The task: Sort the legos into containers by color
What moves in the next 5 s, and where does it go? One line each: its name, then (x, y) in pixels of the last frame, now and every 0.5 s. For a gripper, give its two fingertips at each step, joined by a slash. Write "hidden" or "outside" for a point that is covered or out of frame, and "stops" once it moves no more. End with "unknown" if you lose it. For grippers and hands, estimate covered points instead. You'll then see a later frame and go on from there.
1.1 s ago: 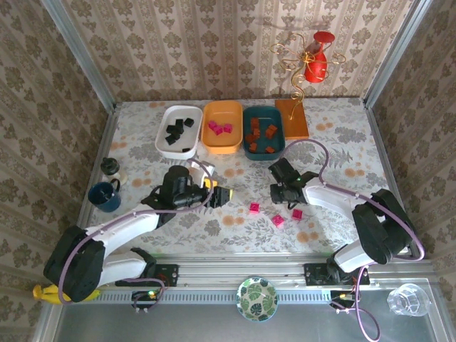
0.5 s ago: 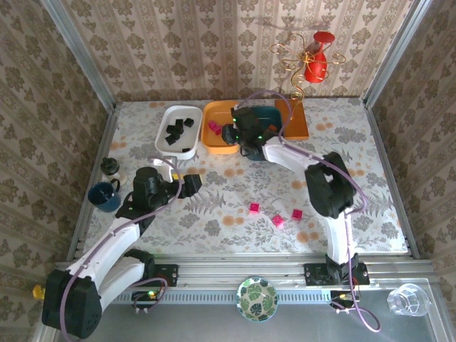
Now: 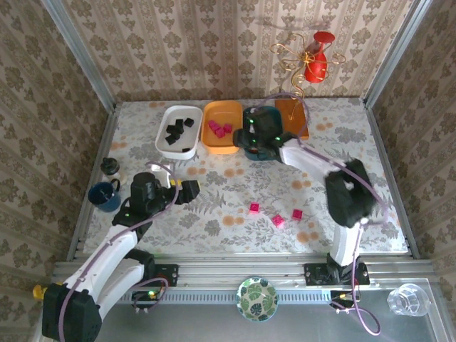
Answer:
pink lego brick: (297, 214) (297, 214) hidden hidden hidden hidden (220, 140) stops
robot's left gripper: (181, 181)/(198, 182) (220, 191)/(232, 201) (239, 198)/(250, 210) (236, 190)/(248, 204) (228, 187)/(242, 201) (197, 182)/(215, 187) (212, 195)/(229, 202) (245, 203)/(261, 212) (251, 205)/(261, 211) (239, 190)/(246, 194) (210, 131)/(218, 132)
robot's right gripper: (237, 137)/(252, 137) (283, 198)/(304, 199) (293, 212)/(307, 214) (294, 212)/(303, 213) (283, 194)/(291, 195) (227, 133)/(234, 135) (238, 140)/(256, 142) (288, 163)/(310, 166) (288, 167)/(310, 170) (288, 167)/(311, 169) (276, 184)/(298, 184)

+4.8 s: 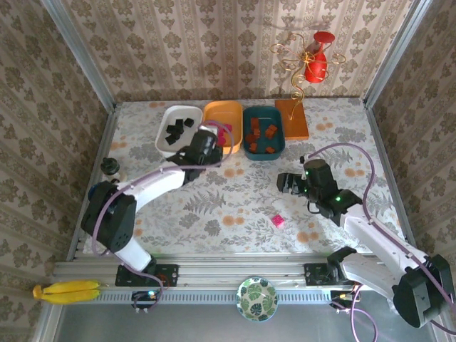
pink lego brick: (278, 221) (278, 221) hidden hidden hidden (229, 138) (232, 136) stops
robot's left gripper: (211, 149)/(219, 150) (217, 118)/(225, 119) (209, 122)/(226, 124) (201, 149)/(219, 151) (184, 165)/(204, 167) (174, 177)/(194, 178) (166, 176)/(188, 177) (128, 167)/(155, 162) (132, 174)/(157, 170) (134, 168)/(158, 166) (134, 163)/(159, 161)
robot's right gripper: (282, 177)/(304, 179) (270, 197)/(292, 196) (270, 218)/(290, 215) (267, 222)/(278, 219) (252, 198)/(259, 196) (227, 137)/(234, 137) (235, 136)/(252, 135) (298, 152)/(326, 154) (317, 166)/(344, 170) (308, 160)/(333, 162) (307, 160)/(332, 161)

